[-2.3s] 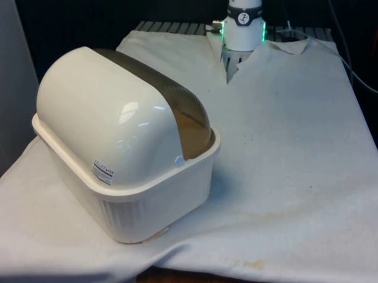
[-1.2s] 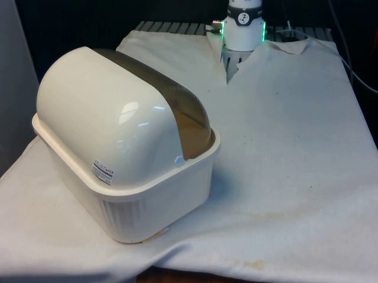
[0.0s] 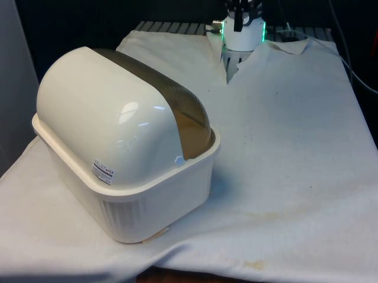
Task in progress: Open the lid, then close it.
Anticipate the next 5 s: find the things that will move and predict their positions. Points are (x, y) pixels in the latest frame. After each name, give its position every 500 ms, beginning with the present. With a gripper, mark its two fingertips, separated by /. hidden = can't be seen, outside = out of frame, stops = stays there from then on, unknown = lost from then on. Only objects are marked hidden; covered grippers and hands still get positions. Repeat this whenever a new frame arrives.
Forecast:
black robot gripper: (236, 31)/(240, 31) (220, 51)/(224, 51) (212, 70)/(216, 70) (210, 82)/(214, 83) (208, 92)/(212, 92) (209, 90)/(213, 91) (211, 90)/(214, 90) (209, 97)/(212, 98) (202, 101)/(206, 101) (198, 98)/(202, 98) (192, 98)/(196, 99)

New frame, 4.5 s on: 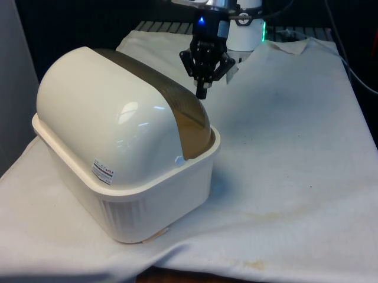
translucent brown lid: (162, 99) (162, 99) (162, 99) (162, 99) (162, 99) (160, 98) (156, 97) (151, 95) (143, 94) (136, 94) (130, 95)
black robot gripper: (198, 98)/(202, 98) (192, 98)/(196, 99) (187, 100)/(190, 101) (183, 100)/(186, 101) (179, 99)/(183, 100) (176, 96)/(179, 97) (172, 90)/(176, 92) (168, 83)/(171, 84) (160, 74)/(163, 75) (150, 67)/(153, 69) (140, 65)/(143, 67)

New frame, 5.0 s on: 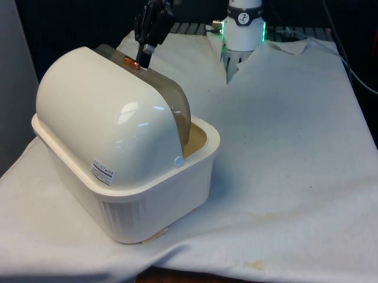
black robot gripper: (140, 65)/(143, 67) (132, 61)/(135, 63) (129, 54)/(132, 55) (128, 41)/(131, 42) (132, 37)/(135, 39) (132, 31)/(135, 33) (131, 31)/(135, 33) (118, 40)/(121, 42) (102, 48)/(105, 49) (100, 55)/(104, 56) (104, 60)/(108, 62)

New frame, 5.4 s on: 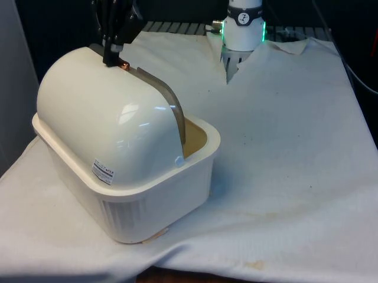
translucent brown lid: (124, 97) (126, 96) (129, 96) (138, 96) (153, 97) (162, 100) stops
black robot gripper: (108, 64)/(111, 66) (115, 57)/(119, 59) (128, 64)/(131, 65) (143, 68)/(147, 69) (160, 74)/(163, 75) (178, 77)/(181, 78) (198, 73)/(201, 74) (210, 73)/(214, 74) (222, 73)/(226, 74) (227, 73)/(231, 74) (227, 74)/(231, 74)

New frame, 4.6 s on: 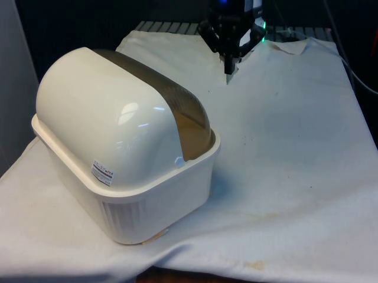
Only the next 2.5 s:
black robot gripper: (227, 73)/(231, 74) (227, 74)/(231, 74) (230, 77)/(234, 78) (232, 78)/(236, 78) (237, 73)/(241, 73) (240, 70)/(245, 70)

